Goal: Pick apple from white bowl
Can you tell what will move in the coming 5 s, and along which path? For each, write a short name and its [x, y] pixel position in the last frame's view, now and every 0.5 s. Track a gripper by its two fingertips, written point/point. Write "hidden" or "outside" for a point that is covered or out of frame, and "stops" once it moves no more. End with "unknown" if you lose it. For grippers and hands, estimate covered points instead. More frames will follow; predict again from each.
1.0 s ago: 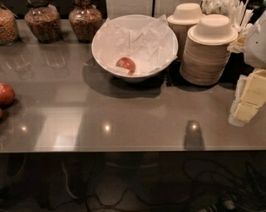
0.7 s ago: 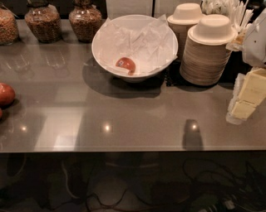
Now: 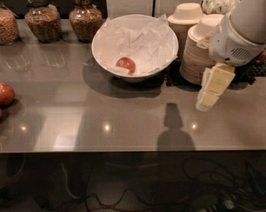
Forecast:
robot gripper: [202, 109]/[198, 44] [188, 102]/[185, 41] [175, 94]/[172, 38] [166, 87]/[165, 29] [157, 79]/[158, 20] [148, 73]/[150, 13] [140, 68]/[143, 11] [134, 64]/[137, 22] [130, 67]/[133, 29] [130, 73]/[131, 36] [130, 75]/[128, 45]

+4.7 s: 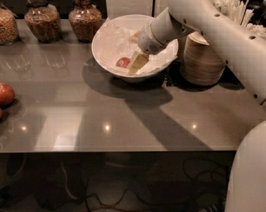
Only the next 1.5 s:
robot gripper: [130, 74]/[130, 39] [130, 75]/[127, 48] [132, 75]/[127, 53] [133, 75]/[128, 55]

